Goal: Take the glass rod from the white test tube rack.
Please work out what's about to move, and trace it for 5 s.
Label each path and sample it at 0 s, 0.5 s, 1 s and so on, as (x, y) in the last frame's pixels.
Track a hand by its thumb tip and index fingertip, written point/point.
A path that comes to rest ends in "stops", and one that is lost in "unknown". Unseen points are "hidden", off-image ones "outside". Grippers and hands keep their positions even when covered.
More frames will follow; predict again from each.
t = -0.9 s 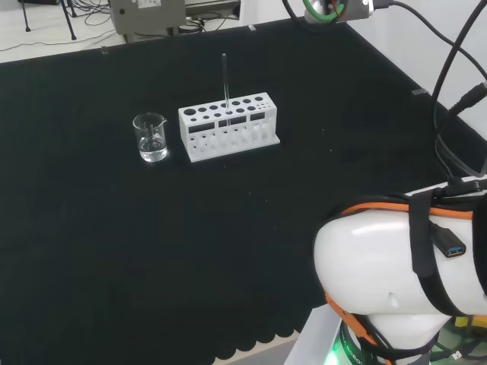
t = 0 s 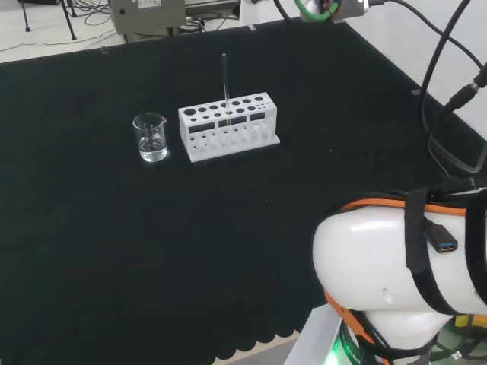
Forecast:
robot hand: outside outside outside outside (226, 10)/(215, 16) (226, 17)/(215, 23) (226, 26)/(215, 32) (227, 38)/(217, 44) (229, 50)/(219, 57) (229, 57)/(219, 64) (229, 63)/(220, 70)

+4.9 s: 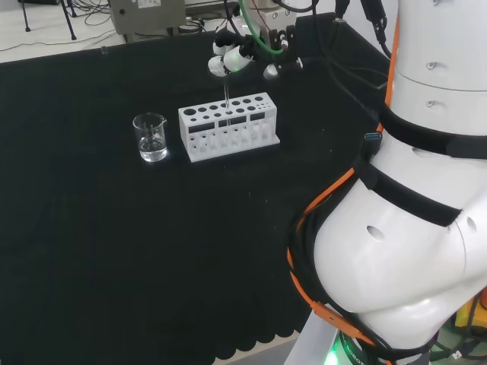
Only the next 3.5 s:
clear glass rod: (227, 93) (227, 93) (227, 93) (226, 93) (226, 90) (227, 77) (223, 62) (219, 49)
robot hand: (229, 63)/(219, 70) (231, 65)/(221, 71) (230, 66)/(221, 72) (232, 66)/(224, 72) (232, 63)/(225, 68) (233, 50)/(225, 55) (231, 34)/(223, 39) (230, 22)/(221, 27)

